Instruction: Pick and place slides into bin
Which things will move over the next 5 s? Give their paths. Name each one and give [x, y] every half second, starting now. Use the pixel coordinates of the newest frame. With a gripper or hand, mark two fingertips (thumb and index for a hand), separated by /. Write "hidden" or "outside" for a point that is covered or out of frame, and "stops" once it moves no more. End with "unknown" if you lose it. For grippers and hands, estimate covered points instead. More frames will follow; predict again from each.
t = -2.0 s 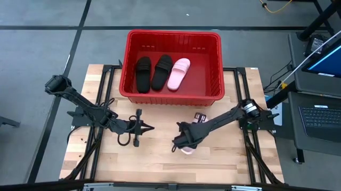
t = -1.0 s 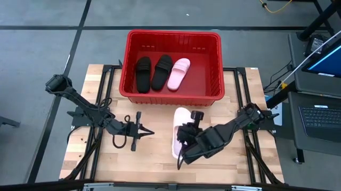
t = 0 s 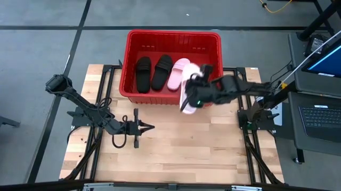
pink slide sandal: [190, 89] [193, 83] [196, 78] [198, 73] [199, 68] [199, 70] [201, 71] [201, 72] [199, 74] stops
human hand: outside outside outside outside outside [230, 189]/[232, 184] [229, 188]/[231, 182] [226, 186]/[229, 178] stops
robot's left gripper: [155, 127]/[155, 127] [154, 122]/[154, 122] [154, 120]/[154, 120] [156, 112]/[156, 112] [156, 107]/[156, 107] [157, 105]/[157, 105] [158, 101]/[158, 101] stops
robot's right gripper: [192, 81]/[192, 81] [200, 64]/[200, 64] [203, 66]/[203, 66] [199, 65]/[199, 65] [200, 60]/[200, 60] [202, 62]/[202, 62] [202, 64]/[202, 64] [200, 66]/[201, 66] stops

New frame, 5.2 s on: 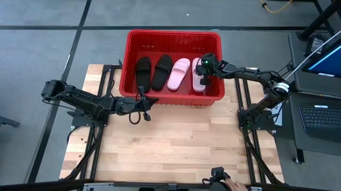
human hand: [224, 185]/[226, 178] [224, 185]/[226, 178] [220, 181]/[221, 173] [220, 182]/[221, 173] [220, 181]/[221, 171] [219, 182]/[220, 173] [217, 184]/[220, 175] [214, 187]/[217, 179] [212, 189]/[215, 182] [211, 190]/[213, 184] outside
robot's right gripper: [200, 68]/[200, 68] [200, 66]/[200, 66] [197, 67]/[197, 67] [198, 69]/[198, 69] [198, 70]/[198, 67] [196, 72]/[197, 67] [196, 70]/[197, 65] [192, 70]/[193, 64] [192, 70]/[192, 64] [188, 69]/[188, 63] [185, 68]/[185, 67]

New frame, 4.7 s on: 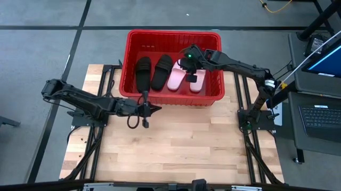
robot's left gripper: [162, 108]/[162, 108] [153, 99]/[153, 99] [140, 89]/[140, 89] [130, 89]/[130, 89] [130, 90]/[130, 90] [131, 91]/[131, 91] stops
robot's right gripper: [185, 68]/[186, 63] [186, 69]/[186, 69] [188, 68]/[188, 68] [202, 79]/[202, 79] [204, 89]/[204, 89] [210, 91]/[210, 90] [209, 92]/[209, 92] [209, 94]/[209, 93] [209, 94]/[209, 93] [213, 100]/[213, 99] [216, 104]/[216, 103]

